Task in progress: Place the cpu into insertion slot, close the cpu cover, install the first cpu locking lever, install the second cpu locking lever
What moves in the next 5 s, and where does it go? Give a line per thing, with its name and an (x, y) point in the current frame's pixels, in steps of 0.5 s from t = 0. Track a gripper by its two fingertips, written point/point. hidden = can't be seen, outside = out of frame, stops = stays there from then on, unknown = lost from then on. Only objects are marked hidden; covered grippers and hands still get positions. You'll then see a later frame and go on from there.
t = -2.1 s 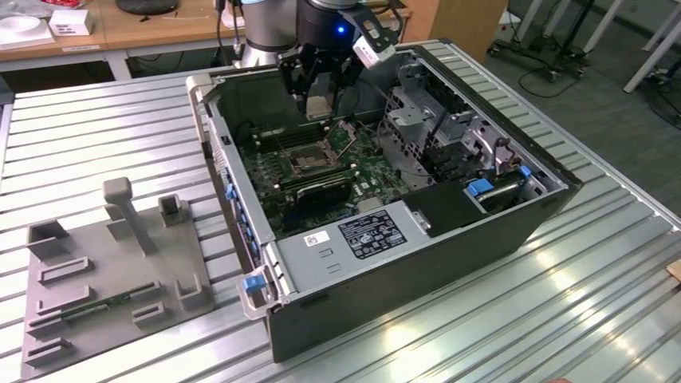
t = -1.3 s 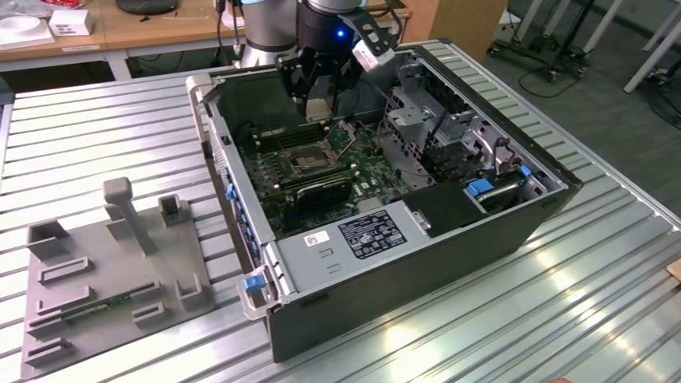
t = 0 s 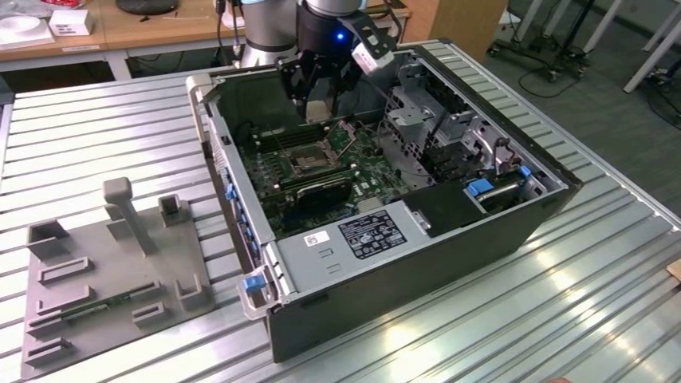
silver CPU chip: (317, 111) (317, 112) (317, 113) (317, 114) (317, 115) (317, 116) (317, 116) (316, 119) (316, 123) (316, 126) (316, 128)
gripper: (328, 115)/(304, 120) (328, 116)/(304, 120) (328, 117)/(304, 122) (328, 119)/(304, 124) (328, 119)/(304, 124) (328, 119)/(304, 124) (328, 119)/(304, 124) (327, 122)/(303, 127) (327, 126)/(303, 131) stops

